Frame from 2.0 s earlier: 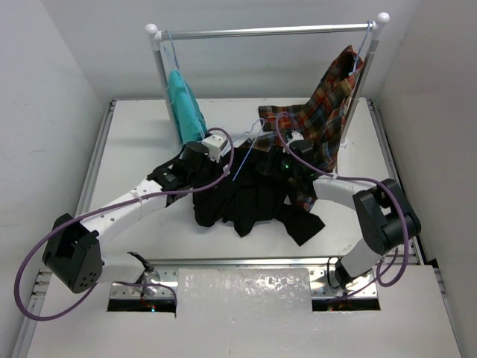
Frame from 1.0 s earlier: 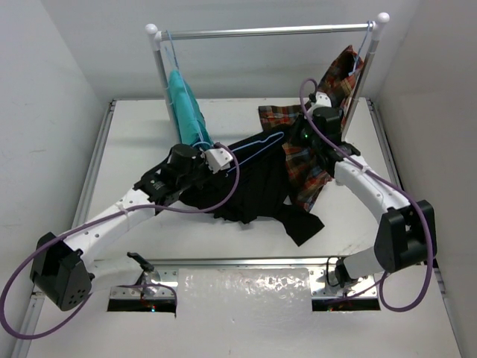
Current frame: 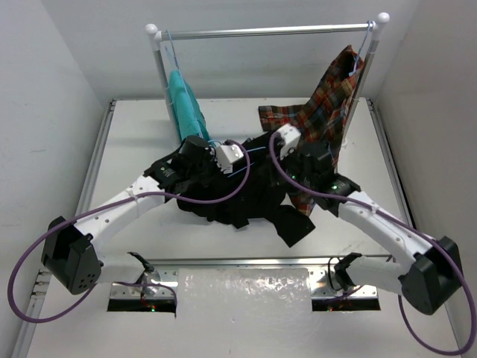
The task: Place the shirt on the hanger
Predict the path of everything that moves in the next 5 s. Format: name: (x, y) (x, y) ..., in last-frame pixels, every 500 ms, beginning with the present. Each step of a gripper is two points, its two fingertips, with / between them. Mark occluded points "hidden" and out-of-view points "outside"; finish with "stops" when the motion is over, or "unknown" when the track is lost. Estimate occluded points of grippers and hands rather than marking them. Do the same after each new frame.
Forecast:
light blue wire hanger: (231, 160) (231, 160) (231, 159) (230, 160) (230, 160) (231, 164) (231, 169) stops
robot's left gripper: (216, 169)/(216, 170) (218, 170)/(218, 170) (219, 170)/(220, 170) (218, 171)/(219, 171) (218, 170)/(218, 170) (220, 170)/(221, 170) (222, 174)/(222, 175) (223, 174)/(223, 175) (223, 175)/(224, 175) (223, 177)/(223, 178) (224, 180)/(224, 180)
robot's right gripper: (259, 169)/(269, 163) (256, 157)/(271, 157) (261, 161)/(261, 161) (242, 180)/(242, 180) (245, 208)/(245, 207) (255, 191)/(259, 180) (260, 164)/(274, 151) (264, 173)/(269, 169) (261, 169)/(273, 164) (252, 174)/(252, 174) (248, 200)/(257, 185)

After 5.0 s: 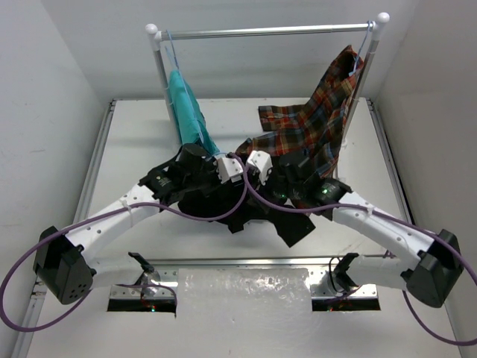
black shirt: (246, 195) (249, 196) (251, 197) (253, 201) (257, 202) (273, 163) (288, 131) (291, 127) (295, 122) (296, 121) (294, 124)
light blue wire hanger: (231, 172) (233, 175) (235, 178) (250, 183) (267, 183) (295, 116) (319, 64) (322, 57) (325, 50) (324, 51) (322, 60)
robot's left gripper: (224, 180)/(224, 180) (229, 183)/(229, 184) (232, 183)/(232, 183) (237, 182)/(237, 185) (229, 174)/(237, 195) (226, 169)/(235, 190) (224, 166)/(234, 187) (222, 166)/(233, 186) stops
robot's right gripper: (249, 200)/(257, 185) (274, 174)/(282, 150) (256, 183)/(258, 175) (260, 192)/(260, 192) (283, 199)/(283, 199) (306, 138)/(306, 138) (329, 87)/(329, 87) (321, 110)/(321, 110) (335, 72)/(335, 72) (331, 71)/(331, 71) (327, 84)/(327, 84)

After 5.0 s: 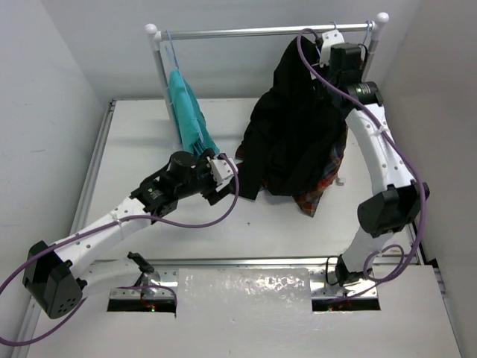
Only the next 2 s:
robot's left gripper: (219, 168)/(230, 188) (219, 172)/(230, 192) (208, 183)/(221, 200) (190, 188)/(207, 200) (183, 183)/(202, 193)
robot's right gripper: (327, 84)/(327, 84) (317, 90)/(349, 82) (336, 147)/(369, 146) (360, 199)/(390, 207) (349, 210)/(375, 221)

